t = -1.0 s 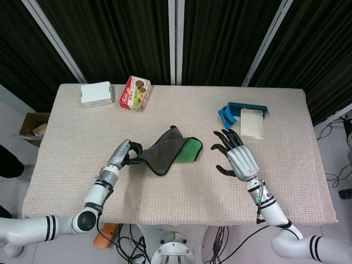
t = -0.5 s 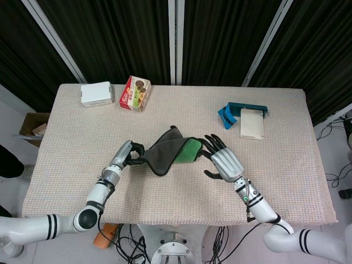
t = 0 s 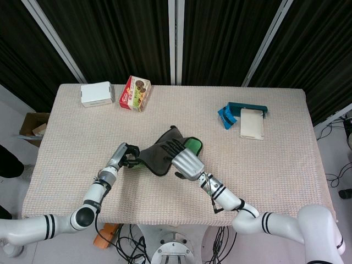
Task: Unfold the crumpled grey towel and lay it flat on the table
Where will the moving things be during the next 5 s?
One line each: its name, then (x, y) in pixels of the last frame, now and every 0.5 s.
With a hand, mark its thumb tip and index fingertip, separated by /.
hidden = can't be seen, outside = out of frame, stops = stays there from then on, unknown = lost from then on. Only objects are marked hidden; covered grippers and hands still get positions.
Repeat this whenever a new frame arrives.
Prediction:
grey and green towel: (171, 151) (170, 152) (169, 152) (166, 153) (179, 128) (170, 131) (171, 158) (174, 169) (174, 174) (174, 177) (175, 180)
left robot hand: (138, 162)/(138, 156) (136, 162)/(136, 156) (135, 162)/(135, 156) (131, 162)/(130, 156) (135, 134)/(133, 128) (134, 142)/(131, 137) (142, 183)/(142, 176) (143, 200)/(144, 190) (140, 206)/(146, 191) (135, 207)/(151, 179) (130, 190)/(140, 160)
right robot hand: (175, 173)/(164, 158) (170, 174)/(157, 161) (162, 168)/(155, 158) (168, 158)/(164, 152) (196, 119)/(191, 107) (201, 127)/(197, 120) (211, 157)/(209, 152) (212, 180)/(209, 174) (207, 189)/(200, 182) (213, 189)/(200, 177) (222, 176)/(206, 154)

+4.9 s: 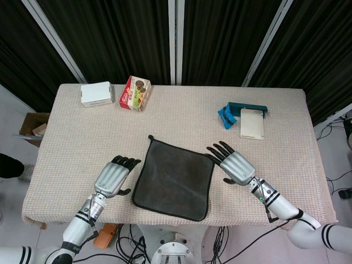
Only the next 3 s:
left robot hand: (130, 190)/(141, 161) (128, 189)/(135, 159) (127, 192)/(135, 162) (127, 194)/(134, 163) (125, 193)/(132, 163) (116, 187)/(122, 157) (88, 168)/(88, 141)
right robot hand: (224, 179)/(205, 155) (216, 163)/(207, 151) (213, 160)/(203, 150) (208, 161)/(200, 152) (211, 156)/(204, 148) (221, 156)/(208, 142) (249, 152)/(243, 131)

